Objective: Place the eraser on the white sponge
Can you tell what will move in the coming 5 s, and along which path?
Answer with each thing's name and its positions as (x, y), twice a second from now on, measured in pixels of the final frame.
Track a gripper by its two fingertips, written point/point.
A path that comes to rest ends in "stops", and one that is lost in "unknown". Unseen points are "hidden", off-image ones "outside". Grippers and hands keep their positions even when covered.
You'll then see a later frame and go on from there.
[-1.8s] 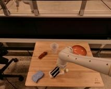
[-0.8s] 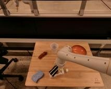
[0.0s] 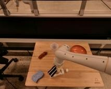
black and white striped eraser: (54, 69) (53, 69) (51, 69) (49, 70) (47, 71) (44, 73) (42, 73) (41, 72) (41, 71) (40, 71) (40, 71)
robot's right gripper: (55, 68)/(55, 67) (54, 68)/(53, 67) (53, 68)/(52, 67) (50, 69)/(49, 68) (48, 70)/(47, 69) (45, 71)/(45, 71) (44, 72)/(43, 71) (42, 71)/(41, 70) (42, 70)/(41, 69) (41, 70)/(41, 69) (41, 69)/(40, 69)

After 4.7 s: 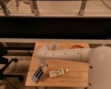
black and white striped eraser: (40, 71) (39, 71) (39, 71) (39, 71) (39, 70) (39, 70) (39, 70) (39, 69) (39, 69) (39, 70) (39, 70)
robot's right gripper: (41, 69)/(40, 69) (40, 70)/(39, 69) (40, 70)/(39, 69) (40, 70)/(39, 69) (40, 70)/(39, 69) (41, 70)/(38, 68) (42, 71)/(38, 68) (42, 71)/(37, 67) (42, 70)/(37, 67) stops

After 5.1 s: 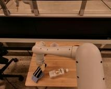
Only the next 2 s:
robot's right gripper: (41, 70)/(38, 68) (41, 70)/(38, 68) (42, 71)/(37, 67) (43, 71)/(36, 66) (42, 70)/(38, 68)

